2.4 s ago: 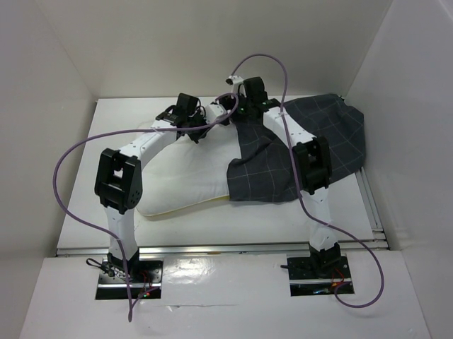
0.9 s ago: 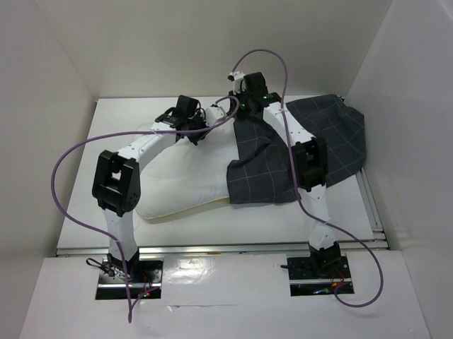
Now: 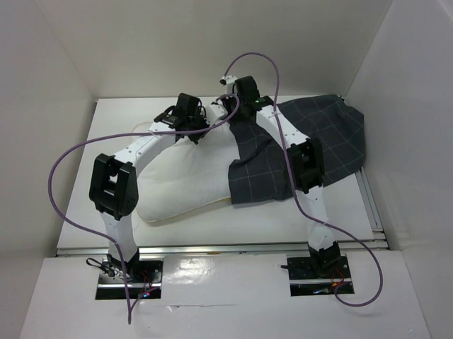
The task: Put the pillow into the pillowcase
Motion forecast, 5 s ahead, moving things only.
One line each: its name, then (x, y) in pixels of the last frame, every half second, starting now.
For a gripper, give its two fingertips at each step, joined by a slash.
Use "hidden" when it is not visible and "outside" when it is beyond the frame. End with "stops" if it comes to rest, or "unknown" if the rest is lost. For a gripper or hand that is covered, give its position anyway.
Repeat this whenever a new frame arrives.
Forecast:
white pillow with yellow edge: (192, 166) (193, 165) (194, 163) (194, 163) (194, 163) (196, 163) (196, 162) (200, 168) (198, 160) (194, 149) (193, 143)
dark checked pillowcase: (297, 148) (300, 148) (302, 148) (302, 148) (301, 148) (298, 144) (294, 142) (295, 143) (294, 140) (289, 134) (285, 130)
robot's left gripper: (204, 134)/(204, 134) (209, 132)/(209, 132) (209, 132)/(209, 132) (210, 132)/(210, 132) (210, 132)/(210, 132) (213, 130)/(213, 130) (213, 128)/(213, 128) (213, 131)/(213, 131) (214, 132)/(214, 132) (187, 108)/(203, 118) (186, 127)/(197, 149)
robot's right gripper: (222, 118)/(222, 118) (235, 115)/(237, 115) (237, 114)/(237, 114) (235, 111)/(237, 111) (233, 107)/(233, 107) (209, 116)/(209, 116) (200, 111)/(200, 111) (193, 115)/(202, 115) (244, 93)/(256, 95) (232, 122)/(243, 117) (252, 151)/(263, 142)

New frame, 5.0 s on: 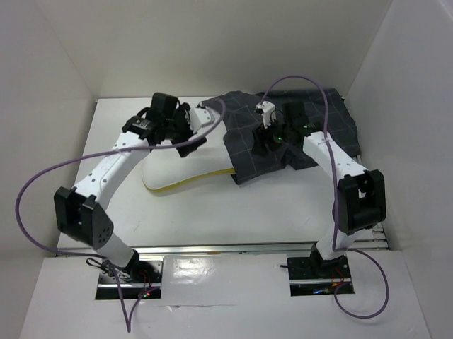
white pillow with yellow edge: (193, 143) (193, 143) (193, 144) (193, 143) (193, 142) (195, 139) (203, 131) (211, 122) stops
dark checked pillowcase: (285, 130) (285, 130) (285, 130) (285, 130) (284, 130) (286, 129) (294, 126) (302, 120) stops
robot's left gripper: (186, 128)/(197, 149) (193, 162)/(196, 186) (196, 153)/(202, 175) (179, 154)/(189, 177) (162, 167)/(173, 188) (170, 167)/(171, 168) (189, 147)/(189, 147) (198, 131)/(198, 131) (201, 130)/(201, 130) stops
robot's right gripper: (252, 151)/(263, 142) (256, 148)/(267, 139) (258, 147)/(269, 138) (258, 146)/(270, 137) (257, 144)/(268, 136) (257, 144)/(268, 135) (257, 144)/(269, 135) (259, 132)/(273, 122) (256, 132)/(270, 122) (263, 130)/(263, 130) (249, 129)/(263, 120)

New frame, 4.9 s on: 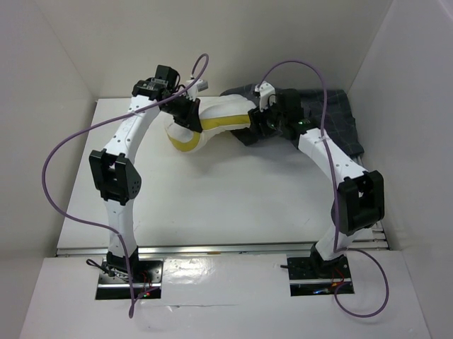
robot's left gripper: (201, 130)/(201, 130) (201, 129)/(202, 129) (202, 130)/(202, 131) (198, 129)/(198, 129) (197, 132)/(197, 132) (199, 133)/(199, 133) (200, 133)/(200, 133) (200, 133)/(200, 133) (206, 130)/(206, 130) (212, 127)/(212, 127) (216, 117)/(216, 117)
robot's right gripper: (250, 128)/(263, 120) (253, 131)/(268, 122) (267, 125)/(267, 125) (255, 114)/(255, 114) (254, 126)/(254, 126) (258, 129)/(259, 128) (260, 128)/(260, 128) (251, 121)/(251, 121) (235, 120)/(235, 120) (226, 110)/(226, 110) (223, 105)/(223, 105)

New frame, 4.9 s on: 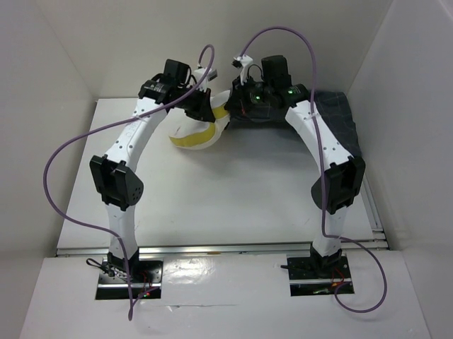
white pillow with yellow edge: (209, 118) (220, 119) (228, 131) (221, 146) (220, 159) (219, 160) (219, 160) (219, 160) (219, 162) (219, 164) (223, 162)
dark checked pillowcase: (301, 116) (301, 129) (296, 147) (289, 159) (289, 164) (289, 165) (289, 165) (290, 165) (290, 165) (291, 165) (296, 165)
robot's left gripper: (215, 119)/(215, 119) (220, 114)/(220, 114) (210, 134)/(210, 134) (189, 152)/(195, 158) (180, 113)/(200, 128) (178, 116)/(194, 123) (168, 123)/(184, 126) (173, 132)/(185, 131) (181, 138)/(182, 138) (179, 130)/(180, 130) (190, 124)/(191, 124)
robot's right gripper: (223, 107)/(223, 107) (219, 105)/(219, 105) (226, 110)/(233, 104) (243, 95)/(253, 92) (238, 111)/(245, 109) (229, 133)/(234, 130) (228, 136)/(233, 133) (224, 142)/(229, 138) (224, 141)/(230, 137) (231, 107)/(242, 104) (227, 110)/(238, 107)

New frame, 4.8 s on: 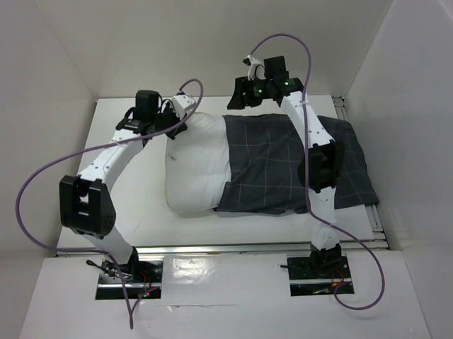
white pillow with yellow edge: (222, 162) (225, 162) (226, 162) (227, 161) (227, 157) (228, 149) (231, 144) (233, 137) (236, 135) (240, 138) (241, 136)
dark checked pillowcase: (295, 165) (297, 165) (298, 166) (299, 166) (299, 164) (296, 157) (295, 147) (286, 130) (281, 124) (279, 125) (277, 123)
robot's left gripper: (186, 126)/(186, 126) (192, 122)/(193, 122) (195, 124)/(195, 125) (197, 122)/(197, 123) (200, 120)/(200, 120) (204, 111)/(204, 111) (210, 106)/(210, 106) (206, 106)/(207, 106) (206, 107)/(206, 106) (211, 111)/(211, 111) (212, 110)/(212, 110)
robot's right gripper: (227, 107)/(238, 105) (227, 114)/(238, 112) (229, 118)/(230, 118) (227, 114)/(227, 114) (218, 105)/(218, 105) (211, 94)/(211, 94) (206, 88)/(206, 88) (197, 88)/(197, 88) (191, 90)/(191, 90) (184, 99)/(184, 99) (178, 102)/(178, 102)

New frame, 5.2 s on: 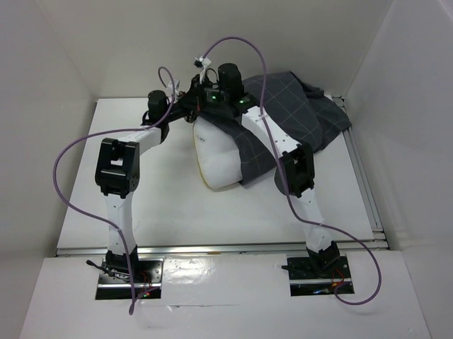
white pillow with yellow edge: (241, 135) (243, 131) (243, 133) (243, 147) (236, 155) stops
dark checked pillowcase: (276, 121) (277, 120) (277, 121) (276, 128) (265, 133) stops
robot's left gripper: (213, 109)/(213, 108) (216, 106)/(216, 105) (218, 106)/(218, 106) (206, 131)/(207, 131) (190, 137)/(195, 132) (156, 130)/(169, 132) (159, 120)/(174, 132) (182, 124)/(196, 143) (213, 155)/(212, 182) (219, 179)/(209, 202) (222, 170)/(212, 192)
robot's right gripper: (176, 102)/(176, 102) (173, 103)/(173, 103) (172, 104)/(172, 104) (169, 127)/(180, 117) (205, 84)/(219, 74) (232, 121)/(244, 114) (253, 157)/(263, 149) (261, 186)/(272, 175) (265, 168)/(278, 159) (269, 159)/(282, 151) (268, 159)/(282, 151)

